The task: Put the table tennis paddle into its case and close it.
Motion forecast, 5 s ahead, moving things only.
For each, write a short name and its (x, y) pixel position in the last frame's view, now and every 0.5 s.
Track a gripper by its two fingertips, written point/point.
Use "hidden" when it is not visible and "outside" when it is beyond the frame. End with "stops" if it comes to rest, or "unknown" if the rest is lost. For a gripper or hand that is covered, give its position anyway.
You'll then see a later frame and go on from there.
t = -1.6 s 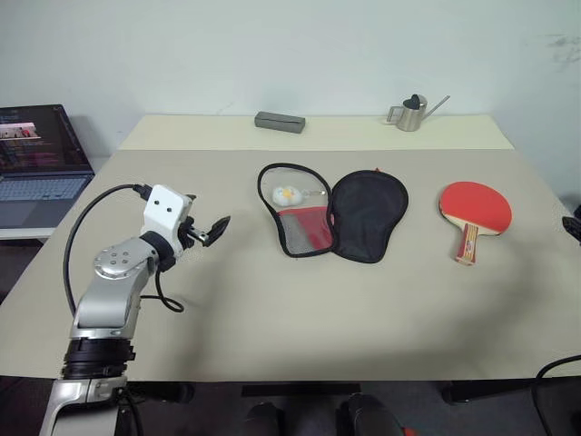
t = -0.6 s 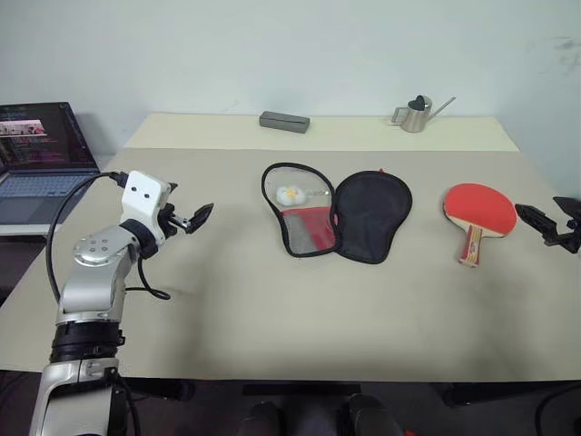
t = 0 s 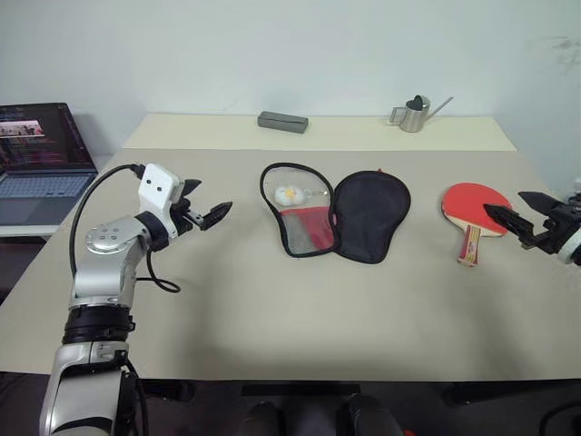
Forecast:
red and black paddle case: (336, 212) (336, 212) (336, 212) (336, 212) (336, 212) (336, 212) (336, 212) (338, 213) (344, 215) (347, 217) (348, 219)
left gripper: (232, 203)/(202, 182) (259, 216)/(238, 189) (281, 227)/(269, 195) (285, 232)/(275, 198) (286, 233)/(276, 199) (284, 233)/(274, 199) (284, 232)/(273, 198) (284, 234)/(273, 201) (286, 243)/(274, 209) stops
right gripper: (483, 204)/(517, 193) (431, 221)/(458, 210) (385, 234)/(408, 224) (371, 237)/(396, 227) (376, 234)/(402, 224) (369, 241)/(395, 232) (374, 243)/(392, 236) (382, 243)/(389, 239) (396, 243)/(401, 239) (404, 242)/(410, 235) (407, 236)/(422, 216)

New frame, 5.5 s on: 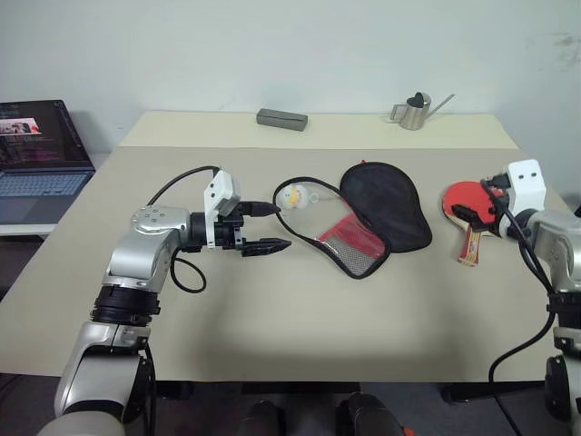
left gripper: (291, 243)/(281, 210) (291, 241)/(280, 209) (286, 239)/(275, 206) (279, 237)/(268, 205) stops
right gripper: (452, 206)/(481, 184) (455, 223)/(488, 199) (421, 237)/(452, 215) (388, 256)/(412, 228) (381, 265)/(399, 232) (368, 268)/(378, 230) (351, 267)/(362, 230) (369, 274)/(376, 235) (362, 269)/(368, 230) (368, 282)/(369, 240) (361, 274)/(362, 235)

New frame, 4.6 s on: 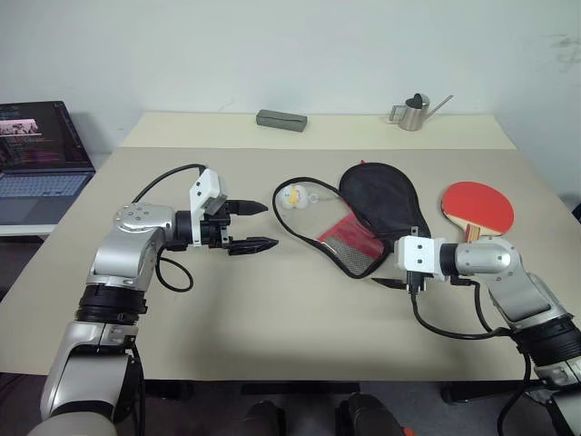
red table tennis paddle: (477, 215) (477, 215) (477, 215) (478, 216) (480, 216) (478, 215) (475, 215) (466, 214) (457, 212) (441, 194) (403, 176)
red and black paddle case: (354, 218) (350, 217) (347, 217) (348, 217) (348, 217) (347, 217) (345, 217) (343, 217) (346, 217) (344, 216) (341, 215)
left gripper: (279, 242)/(269, 209) (279, 242)/(269, 209) (279, 242)/(268, 209) (281, 242)/(270, 209) (292, 244)/(283, 209) (304, 245)/(298, 208) (303, 244)/(299, 208) (299, 243)/(293, 207) (294, 233)/(285, 197) (287, 209)/(273, 175) (281, 195)/(265, 162)
right gripper: (371, 278)/(373, 238) (358, 273)/(359, 234) (351, 274)/(350, 235) (360, 278)/(359, 239) (393, 257)/(406, 225) (436, 229)/(468, 214) (452, 235)/(485, 229) (453, 235)/(475, 233) (457, 235)/(470, 234) (443, 220)/(457, 217) (409, 205)/(423, 202)

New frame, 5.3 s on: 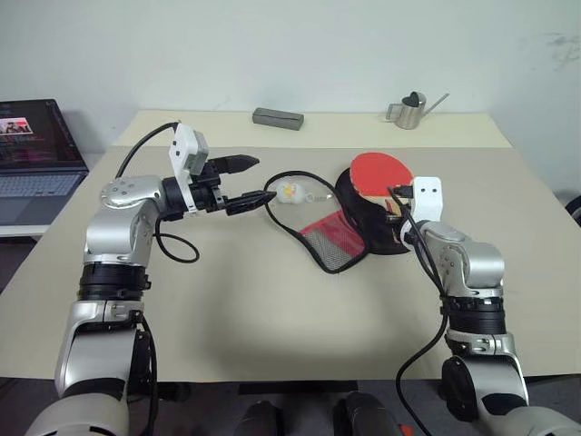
red table tennis paddle: (383, 184) (373, 192) (369, 193) (370, 194) (370, 198) (371, 198) (373, 198) (377, 199) (379, 199) (383, 201) (384, 201)
red and black paddle case: (341, 215) (340, 215) (340, 215) (340, 215) (340, 215) (340, 215) (341, 215) (346, 216) (348, 216) (352, 217) (353, 217)
white duck keychain: (292, 193) (291, 193) (290, 193) (290, 193) (290, 193) (291, 193) (292, 193) (297, 193) (299, 193) (303, 193) (304, 193)
left gripper: (277, 193)/(260, 161) (275, 198)/(257, 166) (274, 199)/(256, 167) (274, 199)/(256, 167) (274, 199)/(256, 167) (261, 213)/(246, 189) (243, 227)/(236, 217) (250, 232)/(248, 229) (269, 231)/(267, 228) (280, 229)/(278, 227) (300, 226)/(298, 223)
right gripper: (389, 213)/(403, 210) (380, 221)/(393, 217) (377, 222)/(390, 218) (379, 223)/(392, 220) (375, 227)/(398, 223) (372, 212)/(400, 200) (370, 202)/(399, 182) (375, 219)/(402, 187) (385, 239)/(409, 201) (409, 243)/(431, 205) (426, 236)/(444, 195)

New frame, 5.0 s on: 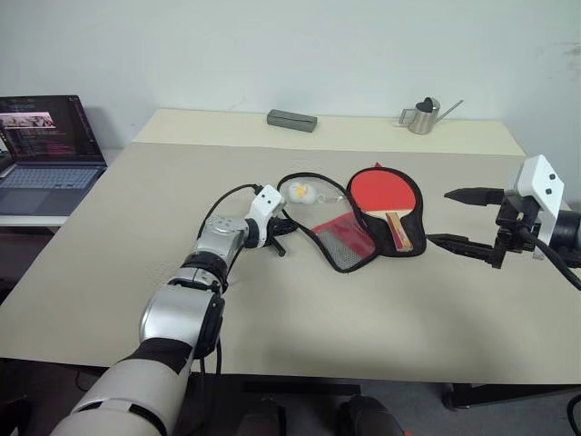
red table tennis paddle: (384, 201) (384, 201) (384, 201) (383, 200) (382, 200) (382, 200) (379, 199) (377, 199) (372, 198) (369, 197) (373, 201)
red and black paddle case: (353, 217) (361, 210) (378, 200) (381, 203) (383, 207) (383, 207) (380, 206) (378, 206) stops
white duck keychain: (304, 193) (304, 193) hidden hidden hidden (302, 193) (299, 193) (297, 193) stops
left gripper: (300, 226)/(298, 223) (324, 207)/(321, 204) (358, 193)/(356, 191) (377, 190)/(375, 187) (391, 184)/(389, 182) (340, 183)/(338, 180) (320, 174)/(318, 172) (313, 173)/(312, 171) (314, 178)/(312, 175) (316, 181)/(314, 178) (301, 208)/(300, 205)
right gripper: (426, 236)/(444, 195) (433, 238)/(454, 197) (454, 243)/(482, 202) (452, 240)/(482, 203) (446, 233)/(477, 200) (418, 215)/(448, 194) (404, 212)/(431, 203) (395, 216)/(421, 213) (388, 219)/(411, 217) (386, 220)/(392, 216) (388, 223)/(393, 219)

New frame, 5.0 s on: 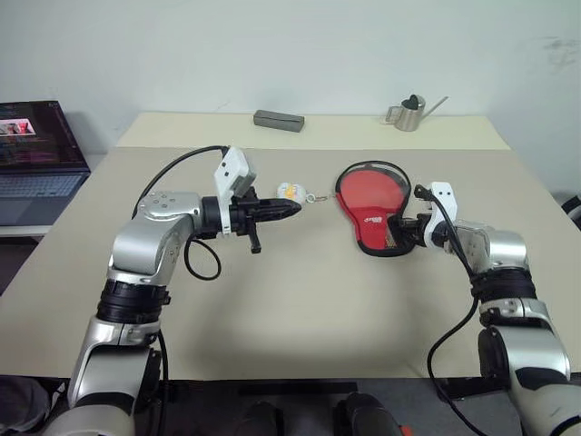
red table tennis paddle: (373, 201) (368, 219) (362, 238) (367, 254) (373, 268) (376, 272) stops
red and black paddle case: (375, 206) (369, 227) (364, 247) (370, 266) (375, 281) (378, 287) stops
white duck keychain: (294, 193) (297, 194) (300, 194) (309, 205) (316, 213) (316, 217) stops
left gripper: (301, 208)/(300, 205) (301, 236)/(300, 233) (301, 264)/(300, 261) (308, 283)/(306, 279) (309, 291)/(307, 288) (309, 293)/(308, 289) (312, 292)/(310, 289) (314, 291)/(312, 288) (309, 275)/(307, 273) (300, 250)/(298, 247) (291, 224)/(290, 222)
right gripper: (388, 223)/(393, 219) (381, 246)/(386, 241) (374, 268)/(379, 263) (381, 288)/(387, 282) (387, 304)/(393, 298) (393, 310)/(402, 305) (396, 313)/(414, 310) (399, 316)/(426, 316) (394, 301)/(424, 294) (369, 278)/(394, 261) (344, 254)/(365, 228)

